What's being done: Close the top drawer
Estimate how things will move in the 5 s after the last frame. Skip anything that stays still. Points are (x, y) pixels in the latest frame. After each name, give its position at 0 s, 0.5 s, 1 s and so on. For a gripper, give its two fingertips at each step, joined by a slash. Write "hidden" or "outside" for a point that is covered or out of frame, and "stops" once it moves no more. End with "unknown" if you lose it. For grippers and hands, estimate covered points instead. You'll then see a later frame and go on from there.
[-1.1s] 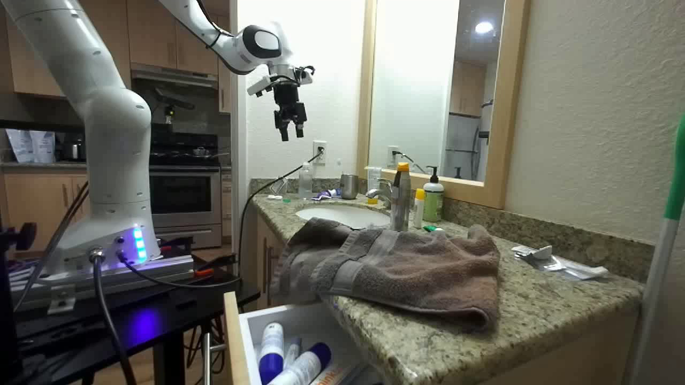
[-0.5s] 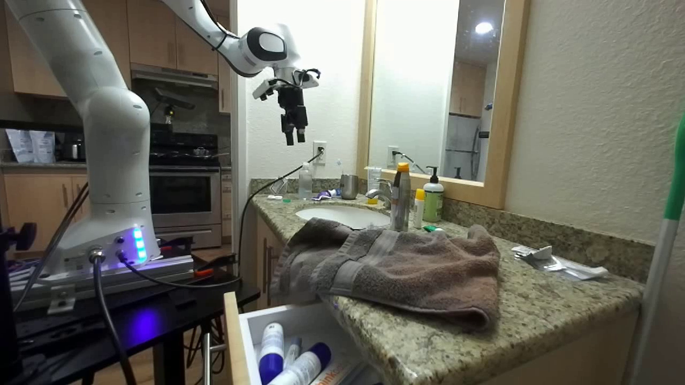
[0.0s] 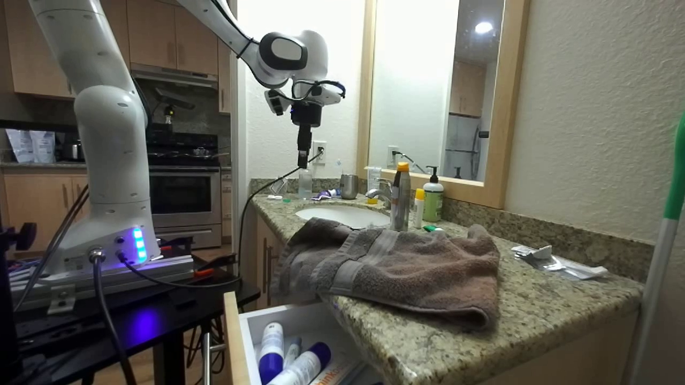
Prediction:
gripper: (304, 167)/(303, 169) (304, 167)/(304, 169) (308, 177)/(317, 176) (300, 191)/(323, 189) (301, 191)/(323, 189) (265, 224)/(306, 227) (215, 259)/(267, 269) (217, 260)/(268, 272) (174, 292)/(231, 312) (159, 307)/(216, 330) (165, 307)/(220, 330)

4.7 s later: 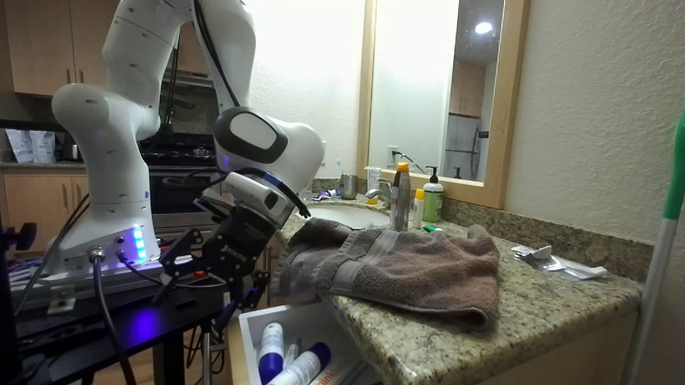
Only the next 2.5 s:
wooden drawer with metal handle: (296, 344) (310, 345) (324, 347) (342, 349) stops
white bottle with blue cap: (272, 353) (294, 347) (312, 342) hidden hidden hidden
white bottle with blue cap: (302, 367) (322, 365) (339, 363) hidden hidden hidden
gripper: (161, 307)/(218, 330) (176, 310)/(231, 328) (211, 324)/(265, 321) (241, 348)/(297, 335) stops

